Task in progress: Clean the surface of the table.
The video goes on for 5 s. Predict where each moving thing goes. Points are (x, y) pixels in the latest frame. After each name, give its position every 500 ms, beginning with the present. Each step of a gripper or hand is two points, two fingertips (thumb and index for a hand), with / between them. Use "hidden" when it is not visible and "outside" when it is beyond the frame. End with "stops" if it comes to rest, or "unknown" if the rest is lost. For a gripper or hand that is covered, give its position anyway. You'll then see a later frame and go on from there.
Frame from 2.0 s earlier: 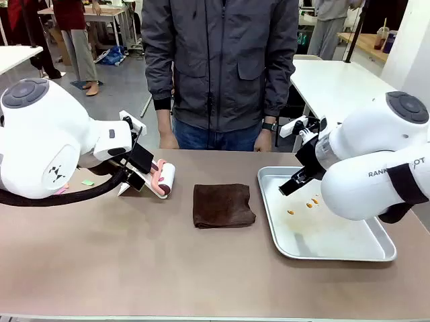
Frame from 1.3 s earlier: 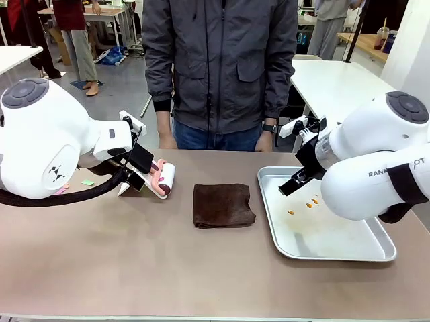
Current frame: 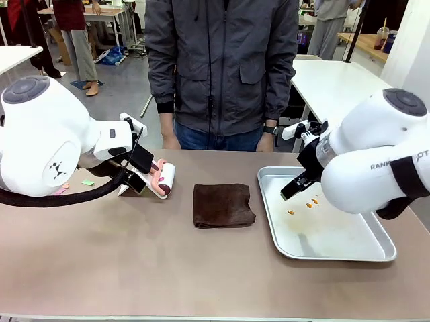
robot's left gripper: (141, 192)/(117, 177) (123, 186)/(98, 181) (59, 144)/(46, 162) (7, 127)/(14, 159) (28, 129)/(28, 160) (27, 127)/(29, 158) (41, 124)/(36, 152) (81, 125)/(67, 145) (118, 139)/(96, 151) (120, 142)/(97, 153) (125, 141)/(102, 153)
robot's right gripper: (306, 182)/(283, 195) (315, 192)/(290, 190) (332, 185)/(324, 161) (381, 182)/(385, 150) (398, 183)/(403, 152) (394, 183)/(400, 152) (376, 174)/(376, 144) (321, 165)/(307, 140) (268, 186)/(244, 171) (258, 195)/(233, 181) (260, 197)/(233, 186)

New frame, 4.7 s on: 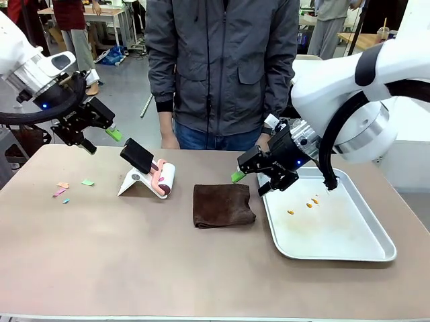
lint roller with black handle: (151, 170) (151, 170) (151, 170) (151, 170) (151, 170) (151, 170) (151, 170) (151, 170) (151, 169) (153, 161) (148, 146)
brown cloth: (222, 206) (222, 206) (222, 206) (222, 206) (222, 206) (222, 206) (222, 206) (222, 205) (222, 205) (223, 200) (220, 179)
robot's left gripper: (120, 141)/(97, 152) (129, 142)/(107, 154) (141, 147)/(120, 162) (141, 146)/(121, 161) (140, 145)/(120, 161) (140, 146)/(121, 161) (140, 148)/(127, 158) (137, 151)/(133, 155) (137, 151)/(133, 154) (139, 143)/(135, 146) (134, 130)/(131, 135)
robot's right gripper: (258, 194)/(234, 180) (257, 198)/(229, 188) (249, 198)/(220, 191) (254, 194)/(224, 193) (254, 201)/(225, 200) (252, 204)/(222, 203) (238, 207)/(232, 206) (238, 205)/(229, 204) (235, 205)/(232, 204) (235, 197)/(232, 197) (219, 159)/(217, 156)

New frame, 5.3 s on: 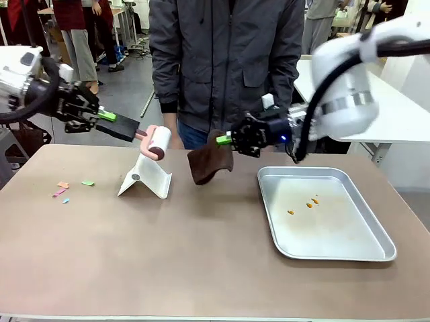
lint roller with black handle: (136, 135) (89, 137) (55, 142) (31, 149) (8, 155) (3, 156) stops
brown cloth: (212, 158) (257, 172) (292, 178) (320, 179) (348, 180) (354, 180) (354, 180) (354, 180) (354, 180) (348, 181) (339, 182)
hand on the right: outside (257, 155)/(262, 162) (257, 155)/(262, 161) (257, 154)/(261, 161) (256, 154)/(261, 160) (256, 153)/(261, 160) (251, 138)/(252, 147) (263, 135)/(275, 151) (273, 139)/(295, 158) stops
robot's left gripper: (112, 118)/(110, 125) (60, 114)/(61, 122) outside outside stops
robot's right gripper: (221, 148)/(221, 145) (264, 161)/(264, 158) (327, 151)/(328, 147) (364, 165)/(365, 161) (363, 166)/(365, 163) (363, 166)/(365, 162) (363, 166)/(365, 162) (363, 166)/(365, 162) (363, 166)/(365, 162) (362, 167)/(363, 163) (344, 172)/(344, 169)

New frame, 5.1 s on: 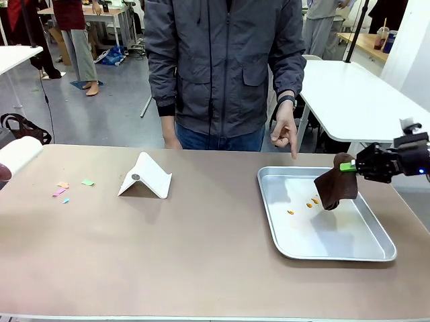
brown cloth: (337, 182) (338, 187) (336, 196) (324, 201) (307, 204) (291, 209) (290, 210) (303, 207) (329, 204) (333, 203) (328, 205)
hand on the left: (182, 154)/(177, 161) (182, 154)/(176, 162) (180, 154)/(175, 162) (174, 154)/(169, 161) (165, 156)/(161, 164) (162, 164)/(157, 170) (162, 158)/(157, 165) (168, 152)/(163, 160) (182, 152)/(177, 160) (193, 152)/(187, 160) (193, 151)/(187, 158)
hand on the right: (273, 139)/(294, 158) (272, 140)/(293, 159) (269, 138)/(285, 154) (260, 132)/(256, 138) (252, 151)/(257, 156) (252, 155)/(257, 161) (250, 151)/(255, 157) (240, 150)/(244, 156) (258, 150)/(262, 157) (271, 149)/(275, 155) (272, 152)/(276, 158)
robot's right gripper: (342, 171)/(341, 169) (343, 178)/(341, 177) (337, 189)/(334, 188) (319, 196)/(316, 195) (298, 202)/(295, 201) (280, 206)/(278, 205) (284, 208)/(282, 207) (301, 204)/(298, 203) (328, 201)/(325, 200) (334, 201)/(332, 200) (324, 200)/(321, 199)

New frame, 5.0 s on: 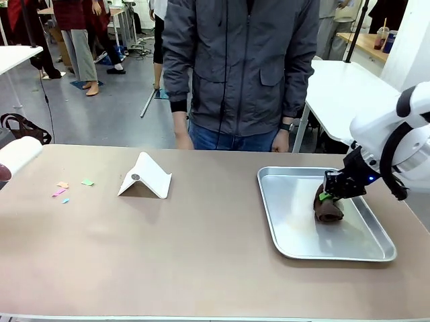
lint roller with black handle: (3, 156) (3, 156) (3, 156) (3, 156) (3, 156) (3, 156) (3, 156) (3, 156) (4, 158) (13, 165) (20, 173)
brown cloth: (328, 205) (302, 189) (310, 175) (347, 163) (371, 168) (368, 171) stops
hand on the right: (272, 152)/(276, 158) (273, 154)/(277, 161) (265, 153)/(269, 160) (260, 152)/(265, 159) stops
robot's right gripper: (324, 200)/(321, 199) (302, 181)/(300, 178) (317, 163)/(318, 159) (354, 149)/(356, 146) (378, 155)/(380, 151) stops

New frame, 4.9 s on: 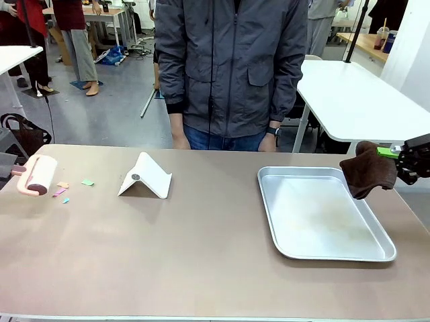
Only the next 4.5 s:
lint roller with black handle: (20, 171) (20, 181) (23, 184) (30, 184) (44, 183) (59, 181) (66, 173) (39, 146) (3, 149) (1, 166)
orange paper scrap: (63, 185) (63, 185) (63, 185) (63, 185) hidden hidden (101, 165) (80, 133) (34, 131) (26, 150)
pink paper scrap: (59, 193) (59, 193) (59, 192) (60, 191) hidden (84, 179) (102, 171) (79, 142) (29, 145) (19, 164)
robot's left gripper: outside outside outside (0, 173)/outside (20, 173)/(17, 179) (39, 173)/(36, 178) (50, 170)/(48, 176) (9, 135)/(13, 142) outside outside

